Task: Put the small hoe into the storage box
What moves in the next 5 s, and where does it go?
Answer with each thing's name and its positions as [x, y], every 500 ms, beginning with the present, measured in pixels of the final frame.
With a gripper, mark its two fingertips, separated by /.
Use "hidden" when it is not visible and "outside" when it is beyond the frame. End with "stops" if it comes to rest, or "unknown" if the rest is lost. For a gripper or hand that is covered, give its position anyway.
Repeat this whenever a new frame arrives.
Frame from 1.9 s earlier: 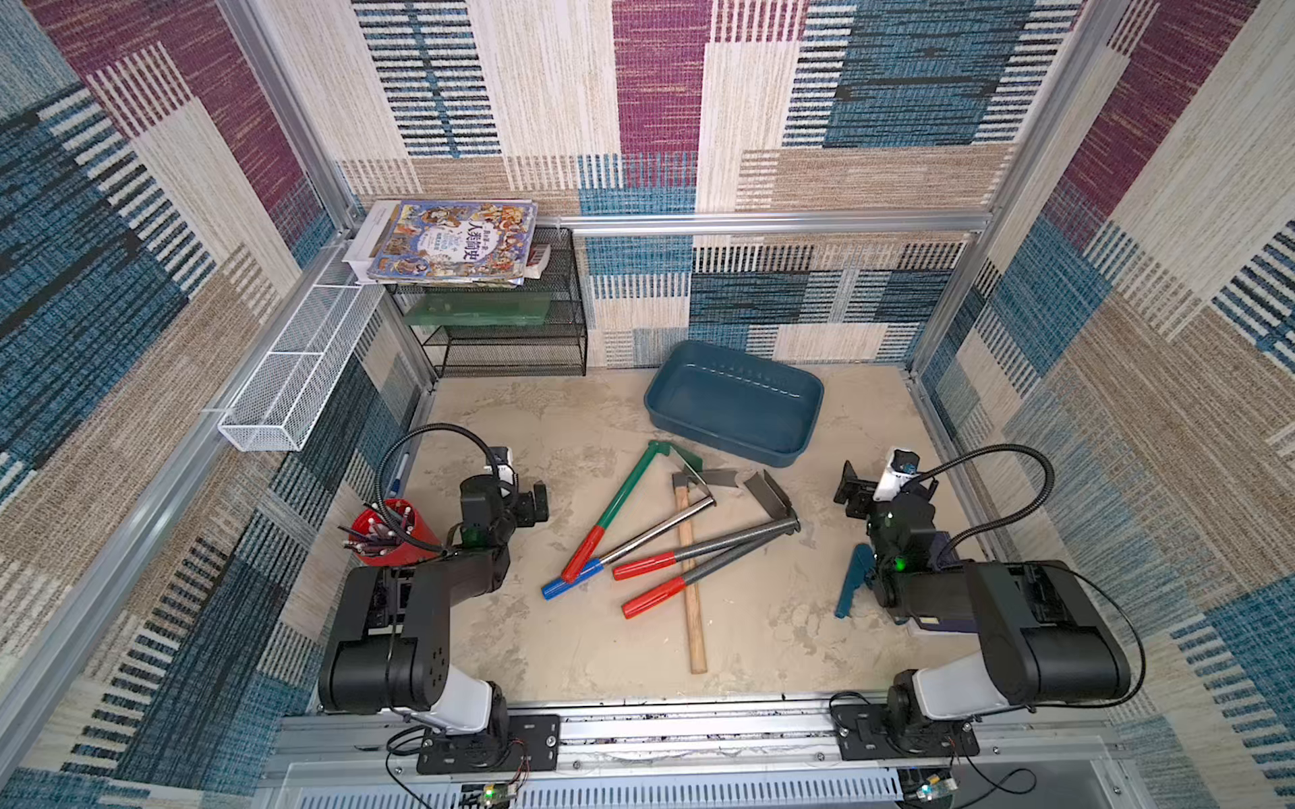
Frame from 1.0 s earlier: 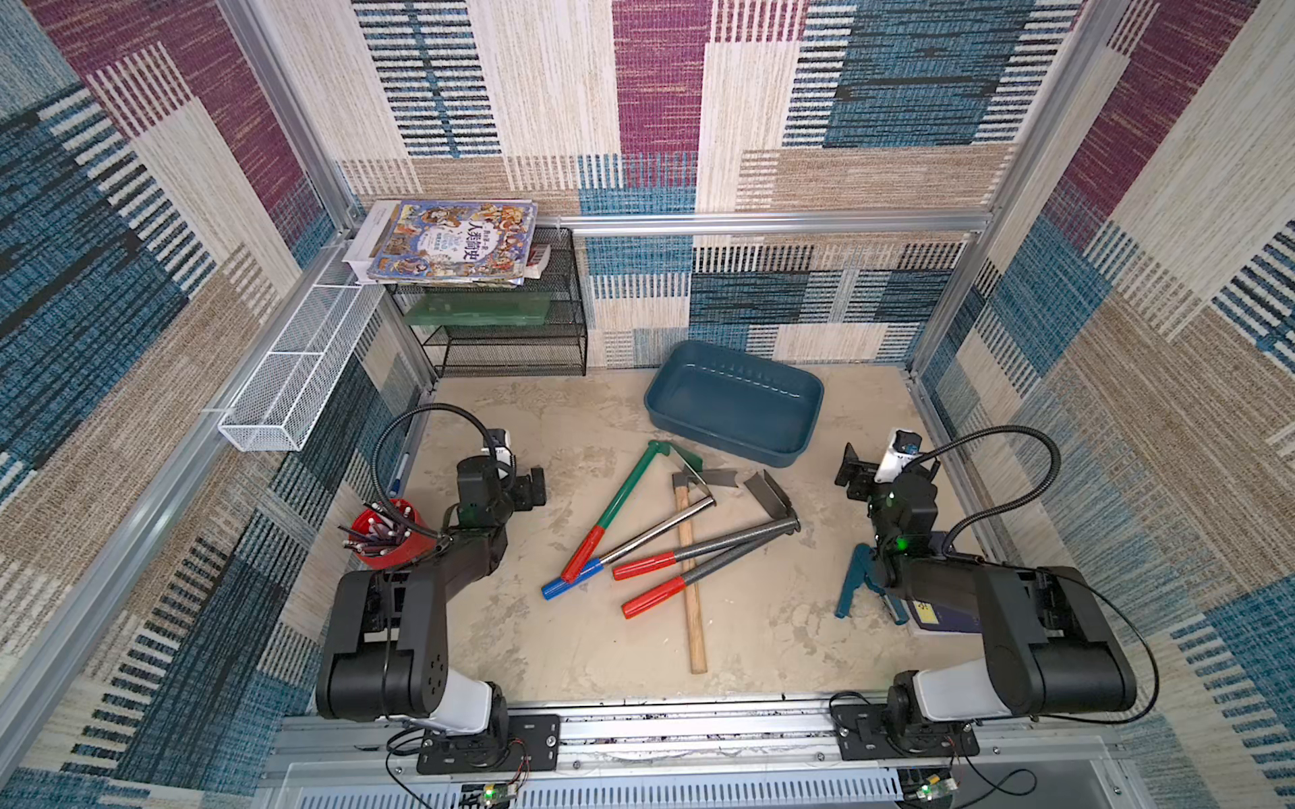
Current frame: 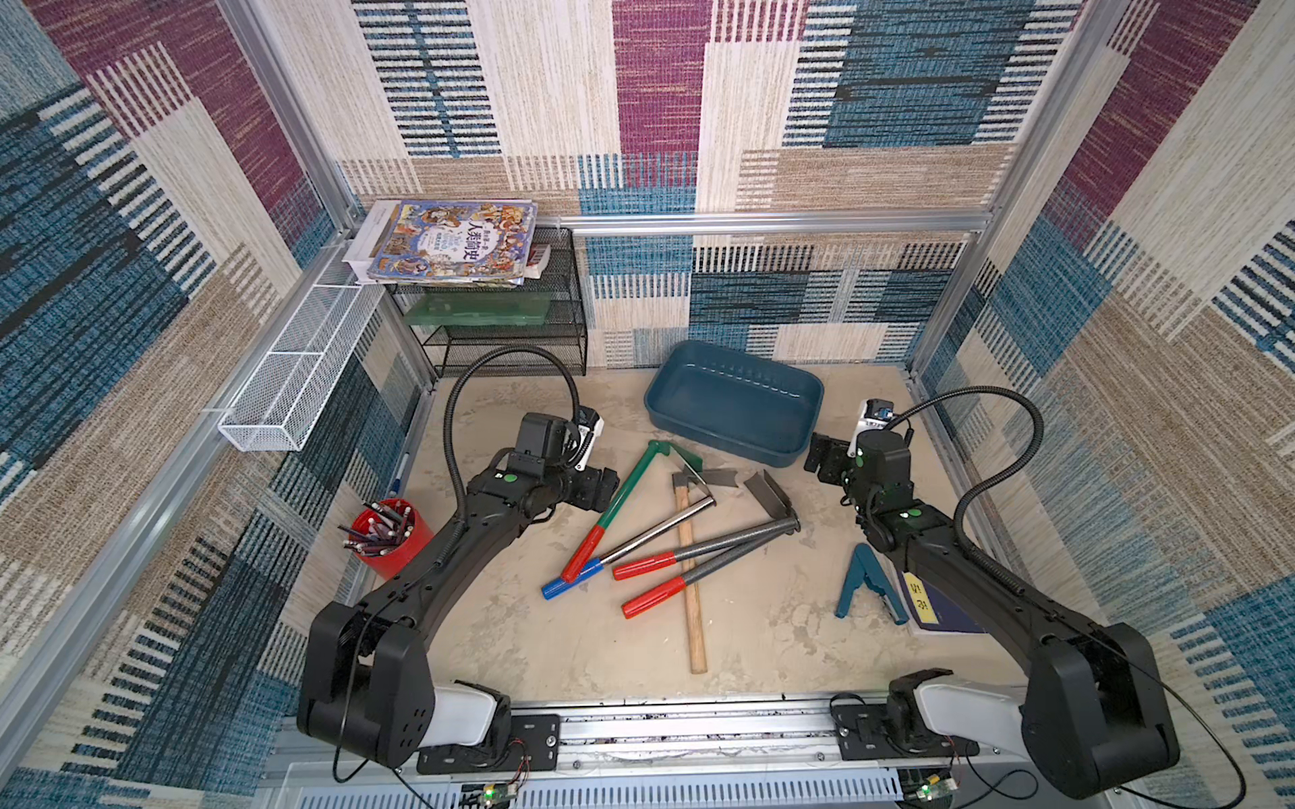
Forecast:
robot's left gripper: [577, 468]/[617, 483] [634, 492]/[666, 518] [686, 509]/[709, 539] [701, 516]/[718, 542] [699, 530]/[712, 553] [697, 541]/[709, 563] [701, 543]/[711, 562] [703, 545]/[711, 560] [705, 547]/[709, 554] [705, 541]/[710, 551] [706, 532]/[711, 542]
robot's right gripper: [814, 436]/[864, 446] [804, 461]/[854, 477] [803, 489]/[851, 507] [813, 499]/[861, 520] stops

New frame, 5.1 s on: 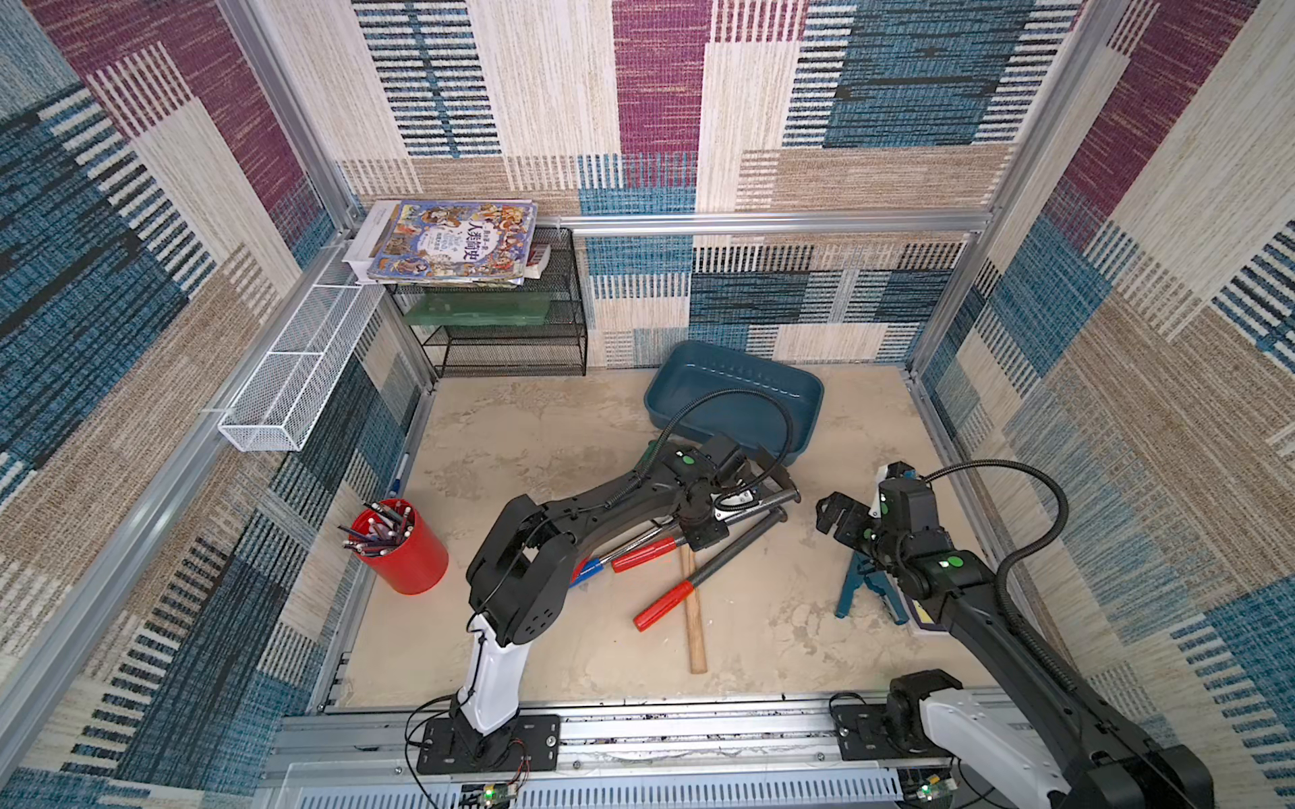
grey hoe with red grip: [714, 520] [726, 496] [753, 465] [758, 449] [768, 430] [772, 416] [764, 408] [757, 400] [747, 399] [738, 397] [734, 397]
robot's left gripper: [706, 530]/[711, 540] [720, 503]/[728, 512] [754, 473]/[764, 478] [765, 461]/[775, 463] [778, 436]/[787, 434] [783, 416]/[791, 412] [771, 411]/[778, 406] [765, 400]/[772, 394] [757, 398]/[763, 391] [744, 392]/[749, 384] [739, 396]/[743, 388]
robot's right gripper: [820, 504]/[866, 527] [824, 498]/[871, 522] [831, 496]/[876, 522] [823, 490]/[864, 509] [825, 486]/[864, 501] stops

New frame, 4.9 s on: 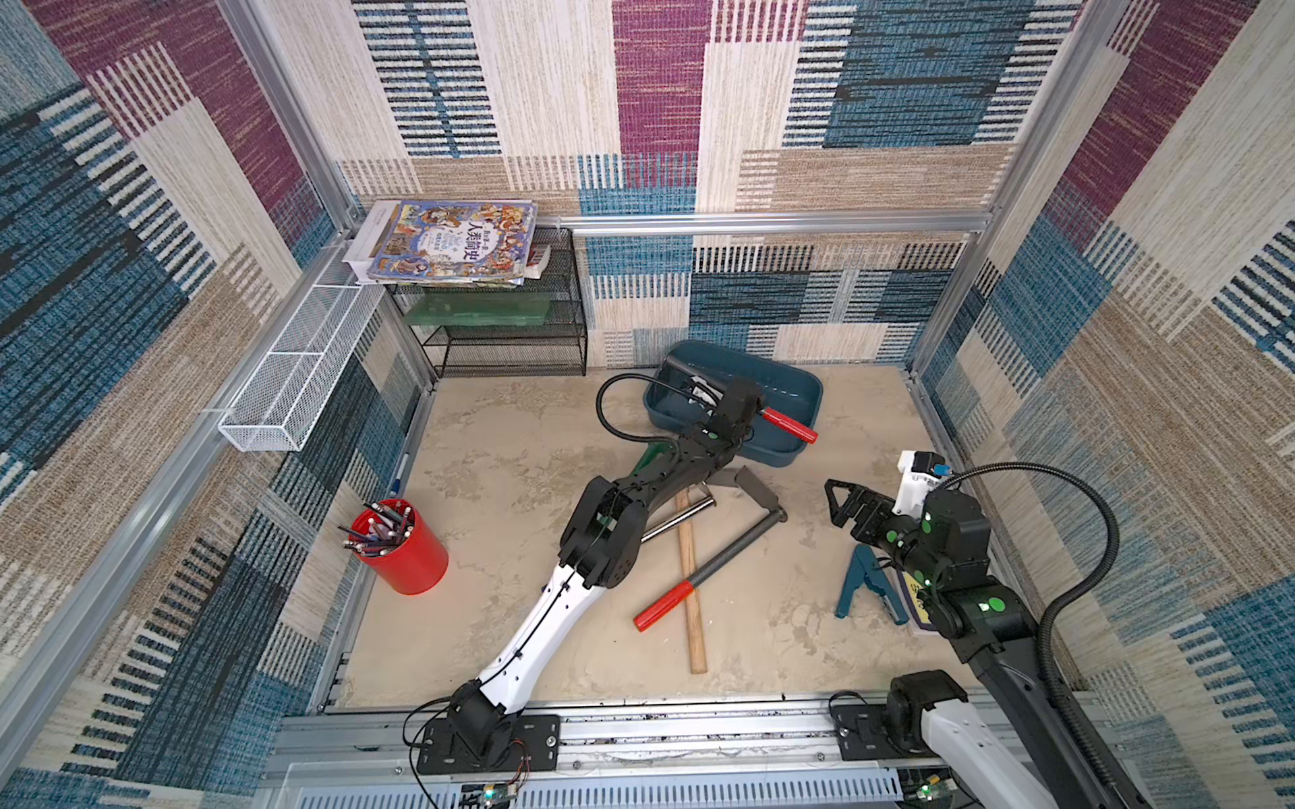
grey hoe with red grip: [735, 396] [731, 400] [722, 409] [719, 409] [720, 410] [722, 411] [722, 413] [716, 425] [715, 425] [720, 415] [722, 411]
robot's left gripper: [740, 396]/[744, 388] [734, 401]/[738, 393] [727, 412]/[732, 403] [722, 418]/[727, 409] [726, 417]/[730, 409] [727, 415]/[731, 406] [727, 416]/[730, 407] [721, 429]/[725, 418] [720, 428]/[729, 408] [726, 423]/[739, 401] [739, 417]/[754, 396]

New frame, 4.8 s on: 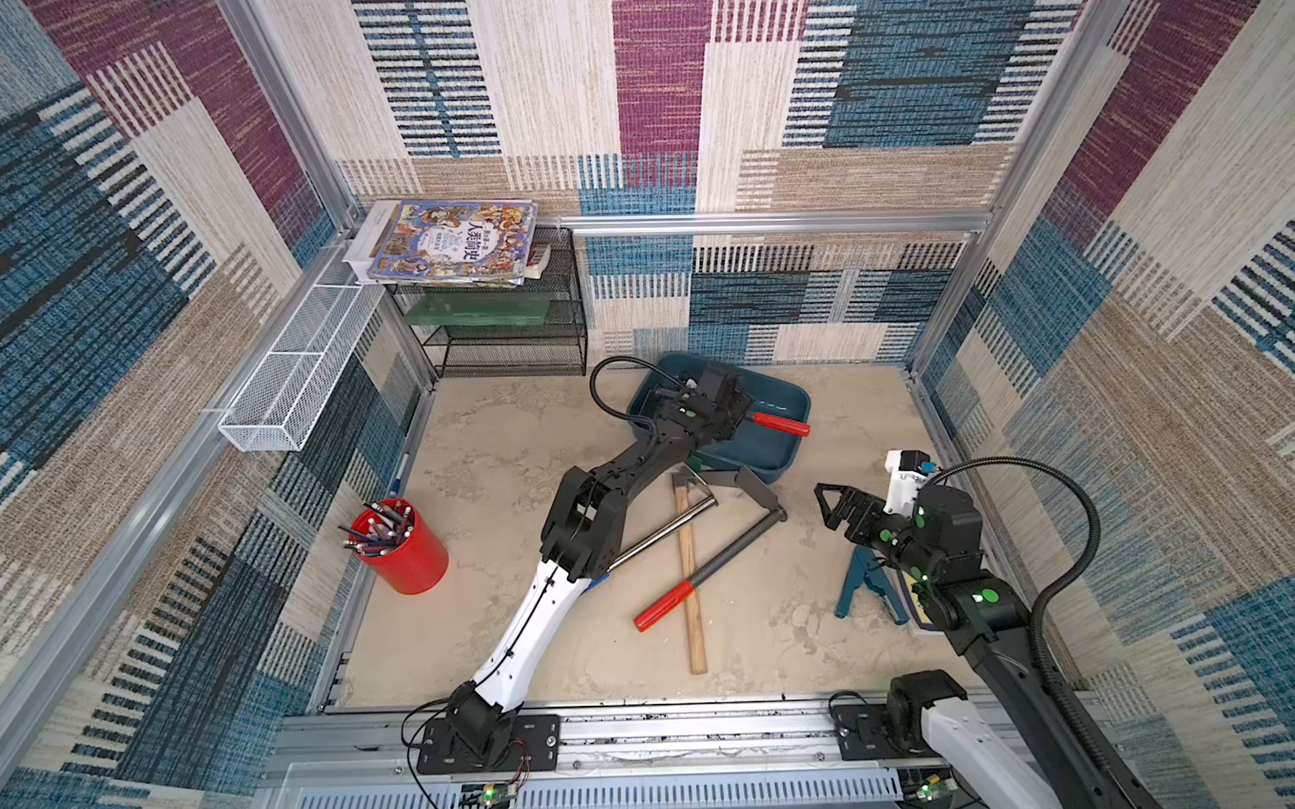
robot's left gripper: [735, 417]/[749, 395] [743, 411]/[759, 395] [744, 423]/[761, 414] [718, 464]/[739, 463] [700, 496]/[722, 501] [698, 525]/[719, 537] [699, 546]/[719, 560] [699, 553]/[718, 569] [699, 560]/[718, 577] stops
robot's right gripper: [817, 487]/[855, 501] [802, 489]/[838, 498] [789, 496]/[824, 500] [778, 505]/[809, 505] [763, 517]/[791, 513] [756, 526]/[783, 520] [756, 543]/[782, 539] [757, 560]/[783, 558] stops

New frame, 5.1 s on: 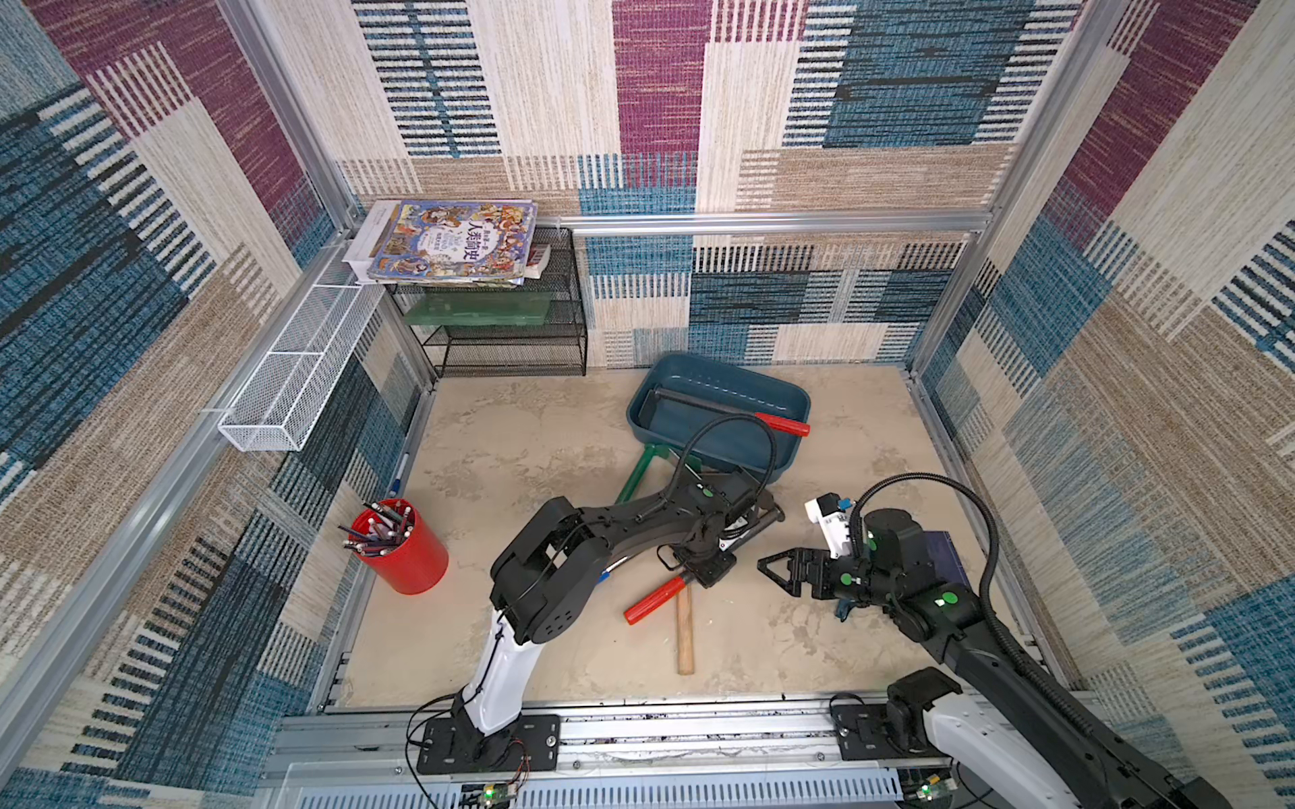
grey hoe with red grip: [714, 552] [714, 552] [717, 551] [720, 546] [724, 534] [728, 508] [734, 483] [749, 449] [758, 426] [761, 413] [760, 407]
robot's left gripper: [698, 568]/[712, 582] [700, 569]/[708, 578] [702, 567]/[710, 576] [705, 562]/[713, 571] [711, 554]/[720, 564] [722, 526]/[732, 533] [738, 502]/[749, 505] [756, 465]/[768, 465] [770, 440]/[781, 438] [775, 422]/[785, 418] [768, 415]/[777, 409]
robot's right gripper: [759, 565]/[787, 566] [759, 565]/[787, 565] [759, 565]/[787, 565] [762, 563]/[789, 561] [764, 559]/[789, 553] [767, 551]/[791, 543] [772, 531]/[800, 524] [775, 515]/[805, 510] [777, 500]/[809, 498] [786, 489]/[821, 491] [793, 481]/[830, 486]

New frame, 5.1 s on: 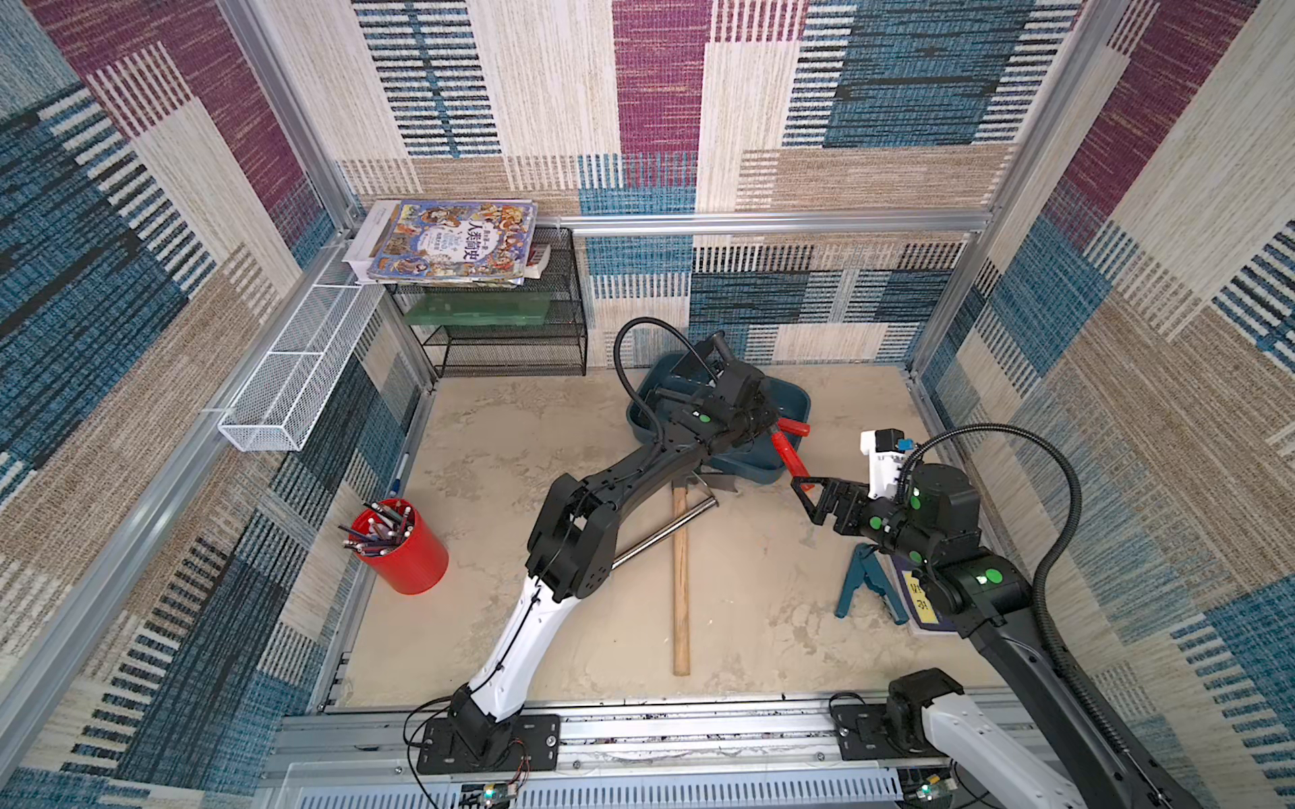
grey hoe with red grip: [759, 407] [753, 399] [747, 390] [747, 390] [739, 388] [737, 387] [736, 387] [732, 388] [734, 393] stops
robot's left gripper: [768, 414]/[776, 407] [764, 403]/[771, 395] [759, 390]/[764, 382] [758, 389]/[762, 381] [752, 385]/[755, 377] [750, 379]/[753, 371] [747, 383]/[749, 375] [741, 387]/[745, 371] [743, 389]/[749, 368] stops

